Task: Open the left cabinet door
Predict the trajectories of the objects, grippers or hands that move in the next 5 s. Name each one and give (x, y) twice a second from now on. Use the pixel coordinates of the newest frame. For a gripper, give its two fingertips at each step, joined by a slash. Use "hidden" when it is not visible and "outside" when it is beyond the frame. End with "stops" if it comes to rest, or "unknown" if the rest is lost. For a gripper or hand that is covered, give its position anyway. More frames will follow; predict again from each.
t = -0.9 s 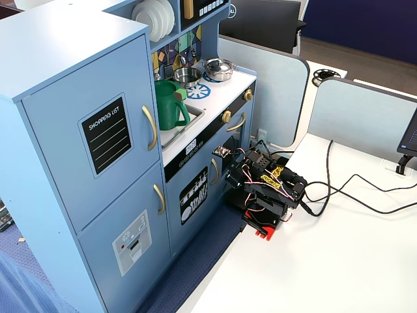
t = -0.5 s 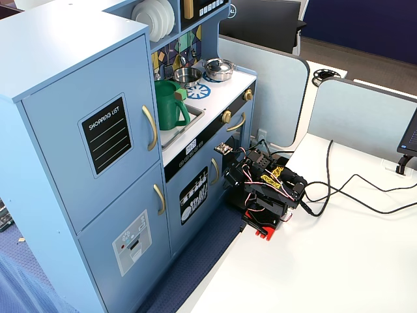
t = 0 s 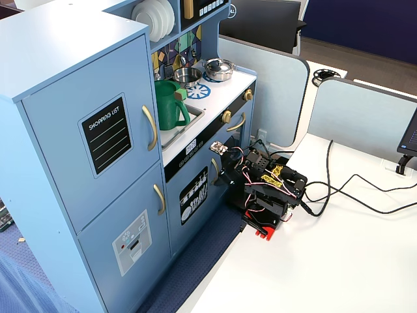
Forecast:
blue cabinet door with shopping list: (100, 130) (100, 130) (100, 130) (100, 130) (100, 130) (104, 132) (111, 137) (115, 140) (119, 143) (123, 152) (125, 156)
black robot gripper: (212, 183)/(210, 185) (188, 156)/(188, 160) (176, 140)/(175, 149) (164, 124)/(162, 139) (153, 129)/(151, 142) (150, 139)/(152, 154) (167, 140)/(169, 156) (168, 140)/(170, 156) (169, 140)/(171, 156) (179, 144)/(180, 155) (194, 153)/(194, 158)

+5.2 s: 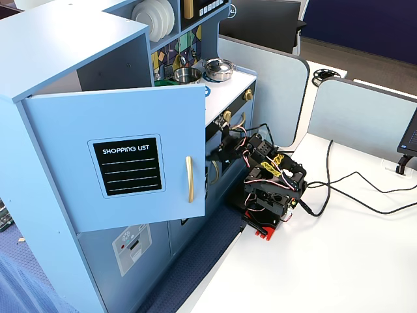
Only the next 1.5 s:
black robot gripper: (201, 157)/(201, 160) (213, 183)/(211, 186) (225, 187)/(224, 189) (225, 188)/(224, 190)

